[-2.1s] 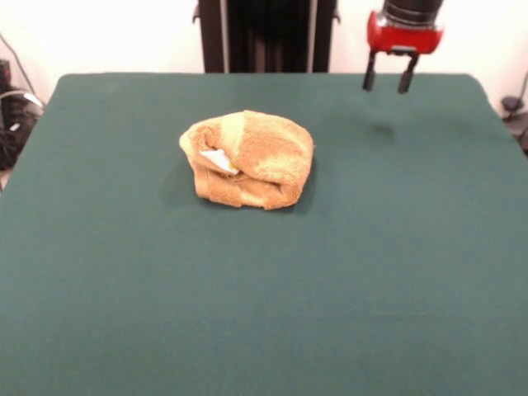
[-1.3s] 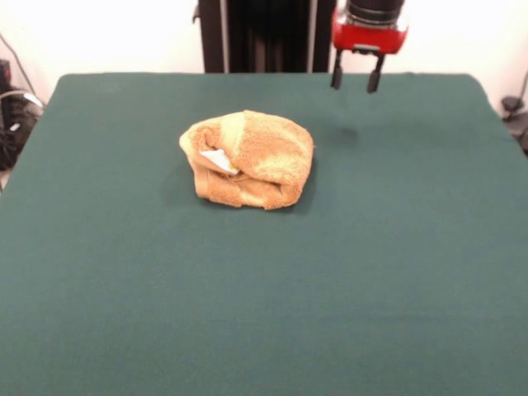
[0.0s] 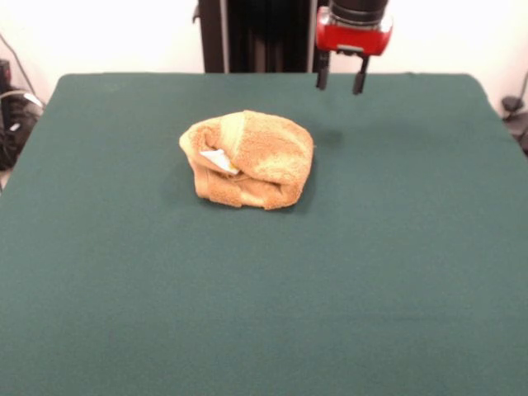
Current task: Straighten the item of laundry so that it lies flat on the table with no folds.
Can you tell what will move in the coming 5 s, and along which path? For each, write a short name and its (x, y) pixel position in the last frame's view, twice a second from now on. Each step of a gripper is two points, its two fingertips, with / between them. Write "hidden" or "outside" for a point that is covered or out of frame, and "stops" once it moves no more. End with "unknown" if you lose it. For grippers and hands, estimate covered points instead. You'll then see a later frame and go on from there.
gripper: (355, 87)/(328, 83) (348, 87)/(321, 83) (344, 89)/(318, 85) (338, 92)/(311, 88) (322, 97)/(295, 92) (315, 99)/(288, 93) (307, 101)/(280, 95) (296, 106)/(268, 100) (294, 110)/(266, 104) (292, 114)/(263, 107) (290, 117)/(261, 111)

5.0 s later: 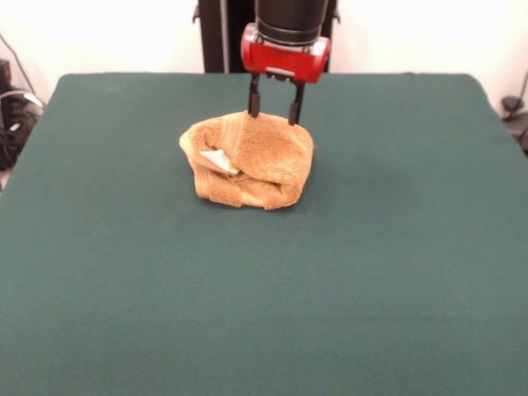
orange towel: (248, 159) (248, 160) (248, 162) (248, 162) (248, 163) (248, 163) (248, 163) (252, 163) (258, 163) stops
gripper: (290, 117)/(261, 111) (287, 118)/(258, 111) (274, 123)/(246, 116) (270, 131)/(244, 124) (271, 133)/(243, 126) (259, 131)/(255, 130) (257, 130)/(257, 130) (267, 131)/(266, 131) (287, 133)/(286, 132) stops

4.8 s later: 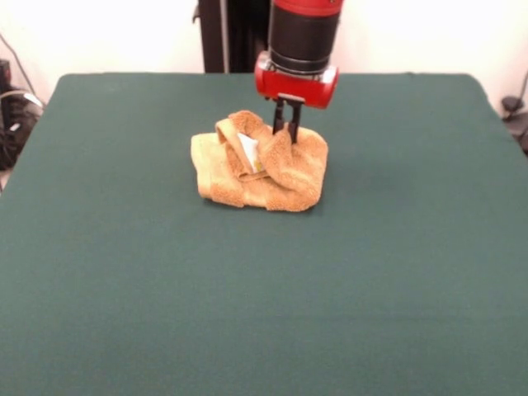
orange towel: (260, 164) (262, 165) (265, 166) (266, 167) (266, 168) (271, 169) (277, 170) (281, 171) (284, 171) stops
gripper: (286, 135)/(286, 135) (291, 136)/(290, 136) (299, 139)/(299, 139) (302, 142)/(301, 141) (303, 144)/(303, 144) (315, 147)/(314, 146) (345, 149)/(344, 149) (350, 152)/(350, 152) (357, 157)/(356, 156) (361, 157)/(360, 157) (364, 161)/(363, 161)

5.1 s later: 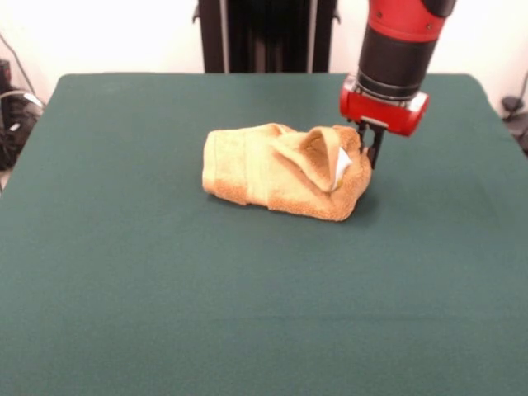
orange towel: (286, 171) (285, 172) (285, 172) (285, 171) (288, 170) (293, 169) (297, 169) (310, 175) (320, 180) stops
gripper: (363, 161)/(363, 161) (361, 162)/(360, 162) (375, 170)/(348, 158) (376, 171)/(349, 159) (383, 164)/(355, 153) (393, 152)/(364, 141) (401, 135)/(372, 123) (409, 118)/(380, 106) (420, 104)/(390, 93) (422, 103)/(392, 92) (404, 107)/(374, 96)

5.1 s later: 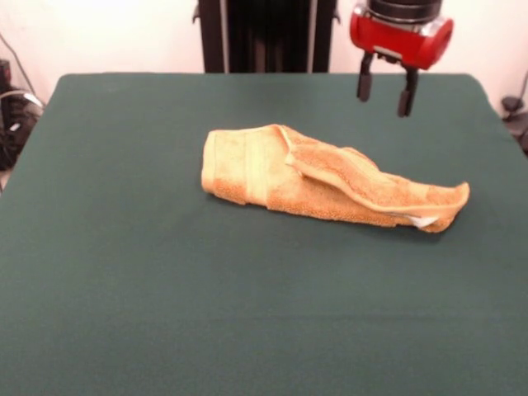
gripper: (397, 109)/(367, 97) (371, 113)/(342, 101) (339, 121)/(310, 110) (327, 121)/(297, 113) (340, 121)/(308, 115) (345, 124)/(313, 121) (341, 129)/(309, 127) (338, 134)/(306, 134) (339, 136)/(308, 139) (347, 134)/(318, 140) (343, 141)/(314, 147)

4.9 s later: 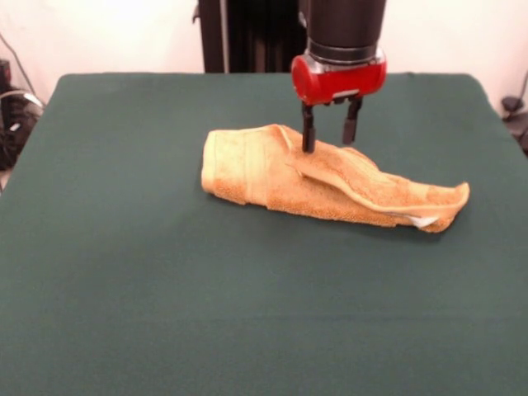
gripper: (346, 138)/(317, 143) (339, 144)/(311, 150) (335, 152)/(307, 157) (336, 158)/(308, 164) (338, 158)/(311, 164) (340, 158)/(313, 164) (346, 158)/(319, 164) (351, 162)/(325, 168) (352, 170)/(327, 177) (351, 174)/(326, 181) (351, 176)/(326, 184)

